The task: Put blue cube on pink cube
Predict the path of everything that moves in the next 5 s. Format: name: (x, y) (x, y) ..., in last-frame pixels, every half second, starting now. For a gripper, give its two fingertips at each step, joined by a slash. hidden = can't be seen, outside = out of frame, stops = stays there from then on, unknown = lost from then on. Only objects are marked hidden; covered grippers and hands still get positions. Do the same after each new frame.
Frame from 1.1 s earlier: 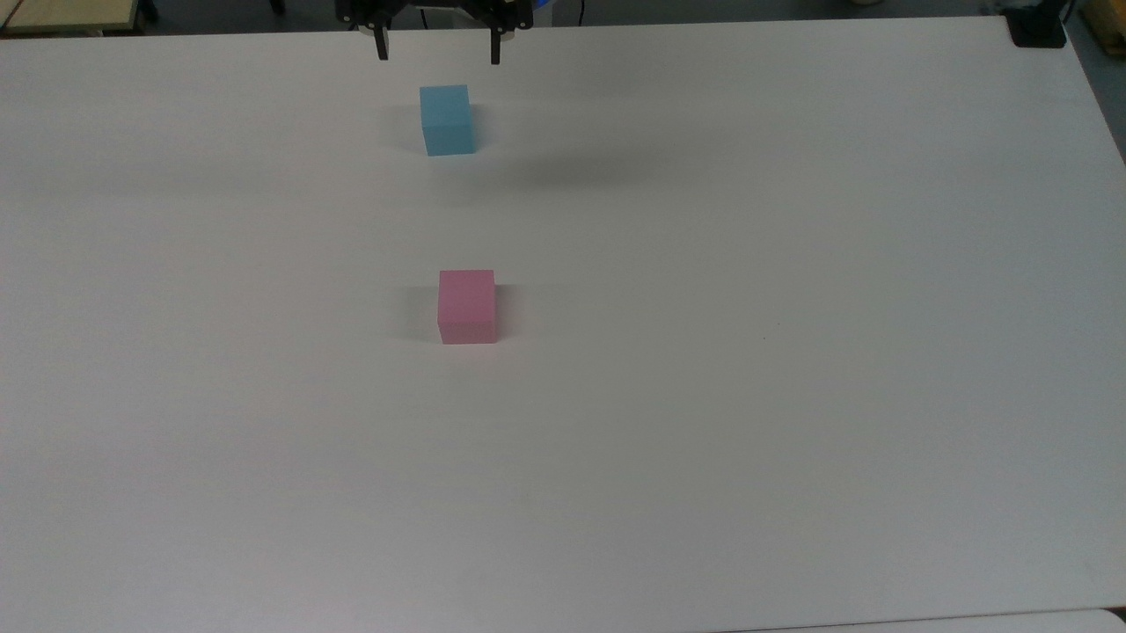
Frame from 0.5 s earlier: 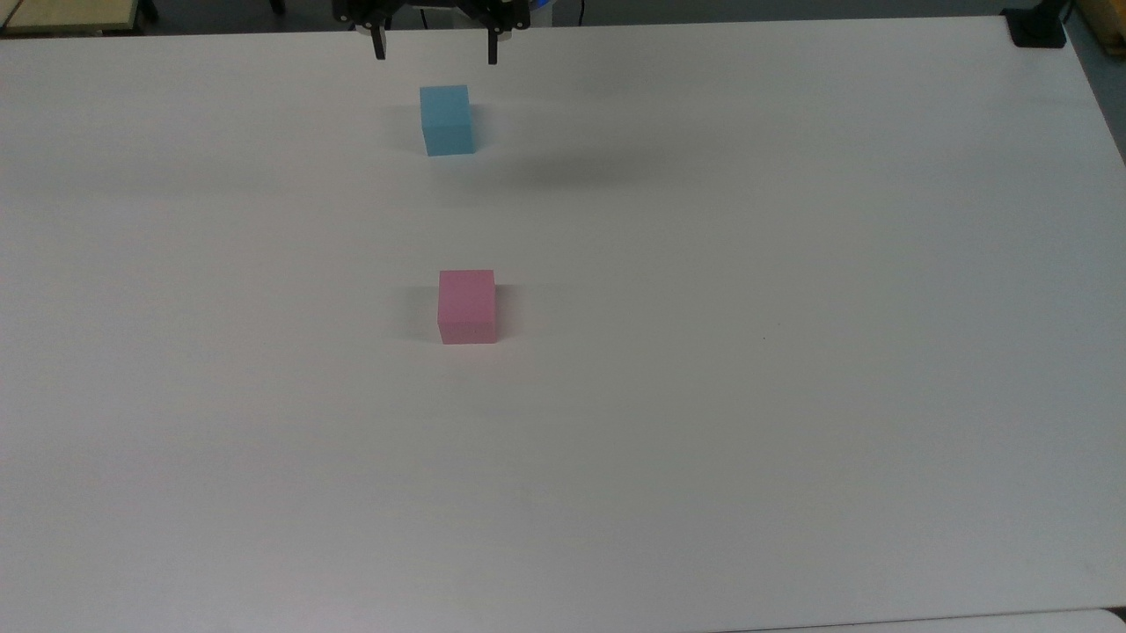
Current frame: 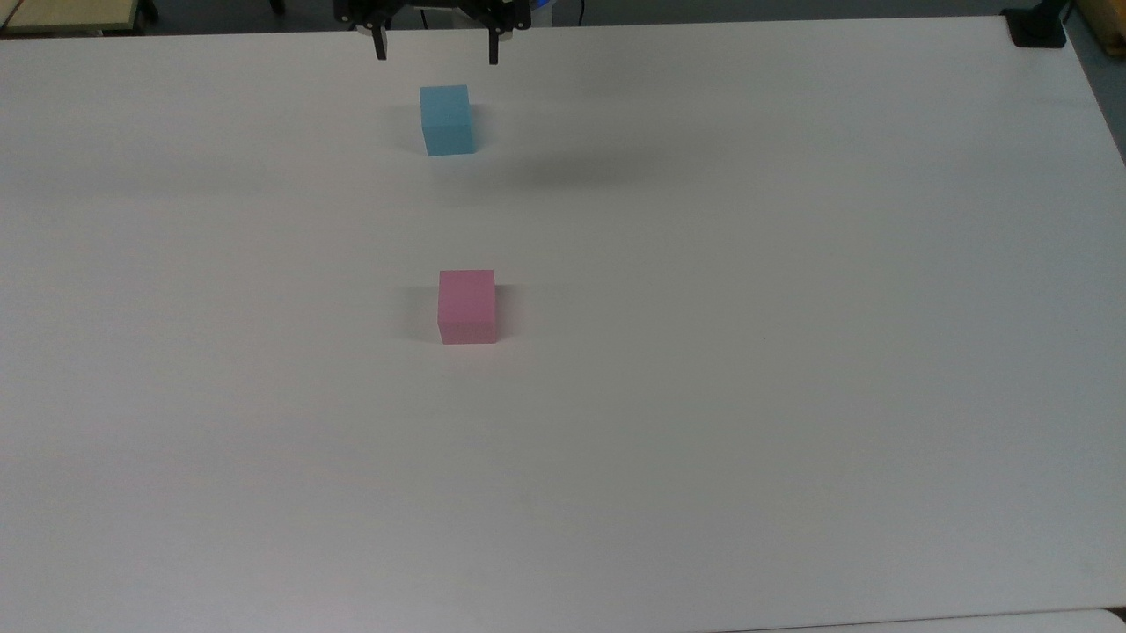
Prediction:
blue cube: (447, 120) (447, 120) (447, 120) (447, 120) (447, 120) (447, 120) (447, 120) (447, 119) (439, 97) (412, 21) hidden
gripper: (388, 54)/(486, 57) (388, 5)/(486, 8) outside outside outside (411, 62)/(481, 56) (419, 105)/(486, 98) (428, 117)/(479, 112) (419, 104)/(462, 100) (386, 12)/(437, 7) outside

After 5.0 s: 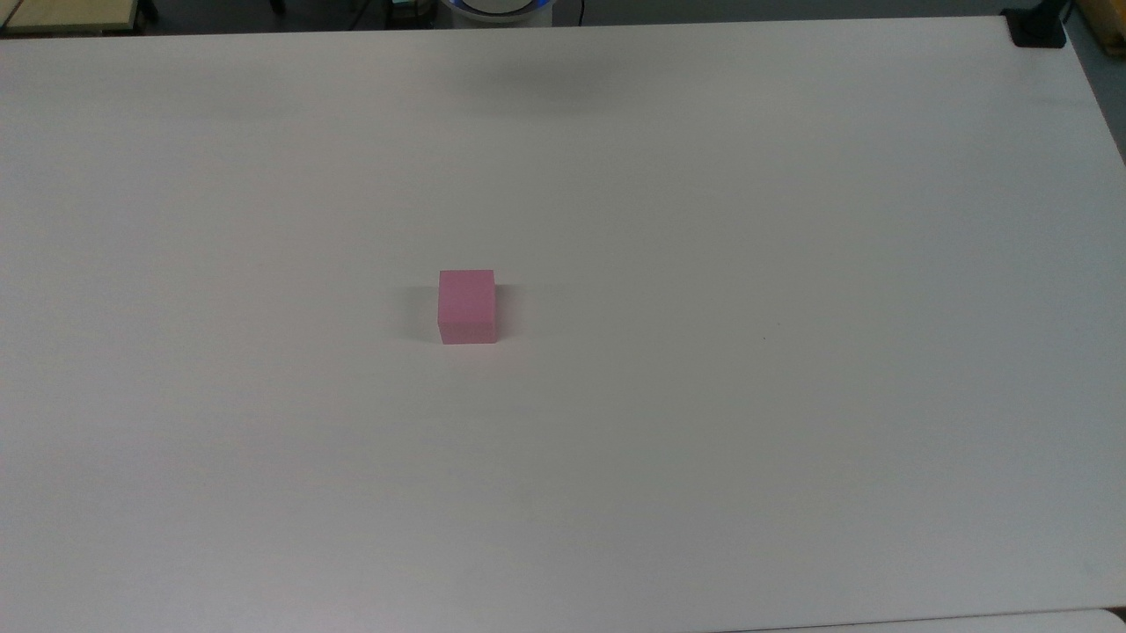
blue cube: hidden (430, 76) (458, 191) (472, 255) (467, 274) (461, 283) stops
gripper: outside (391, 66)/(449, 59) (441, 188)/(497, 183) (447, 251)/(499, 248) (444, 261)/(495, 261) (436, 271)/(492, 272) (434, 272)/(496, 274) (410, 244)/(495, 250) (385, 112)/(480, 122) (379, 67)/(477, 79) (402, 25)/(501, 35)

